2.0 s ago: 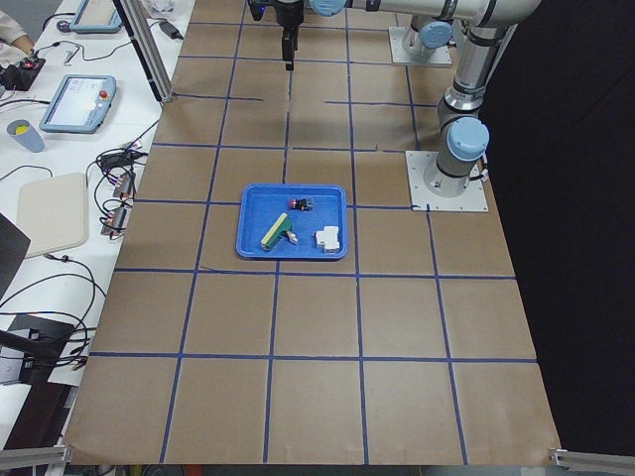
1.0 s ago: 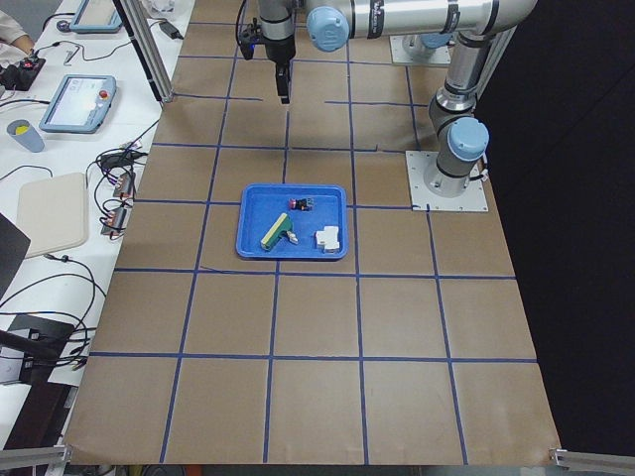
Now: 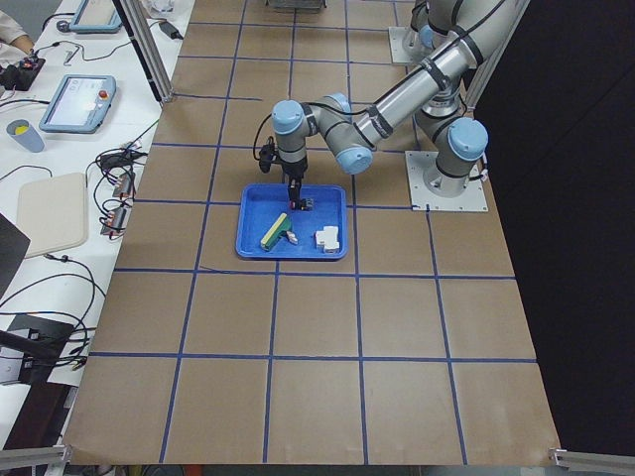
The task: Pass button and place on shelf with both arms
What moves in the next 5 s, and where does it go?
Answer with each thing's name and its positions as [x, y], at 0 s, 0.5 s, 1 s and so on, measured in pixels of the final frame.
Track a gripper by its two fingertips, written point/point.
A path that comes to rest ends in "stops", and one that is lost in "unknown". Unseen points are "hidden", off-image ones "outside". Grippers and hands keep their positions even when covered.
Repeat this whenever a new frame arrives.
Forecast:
red and black push button: [301, 204] [301, 204] [301, 204] [301, 204] [292, 172] [285, 128] [290, 70] [301, 31] [313, 9] hidden hidden
robot's left gripper: [297, 201]/[301, 179] [305, 209]/[308, 188] [311, 214]/[312, 195] [312, 210]/[313, 201] [296, 194]/[301, 186] [284, 137]/[294, 132] [284, 74]/[295, 72] [298, 31]/[309, 31] [309, 13]/[320, 14] [310, 6]/[320, 7] [308, 3]/[318, 4]

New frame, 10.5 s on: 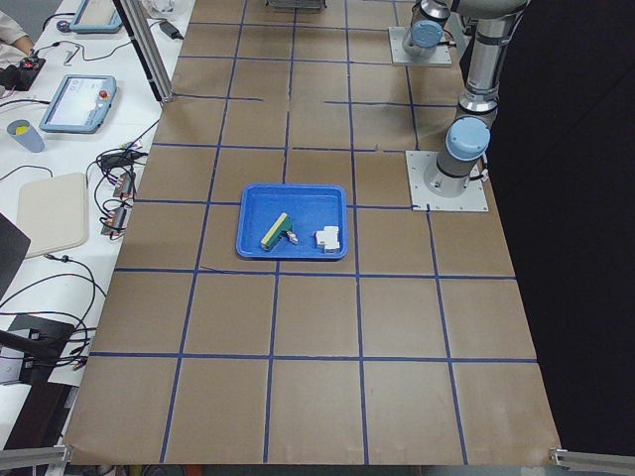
robot's left gripper: outside [282, 26]/[307, 18] [273, 64]/[293, 50] [280, 76]/[287, 59] stops

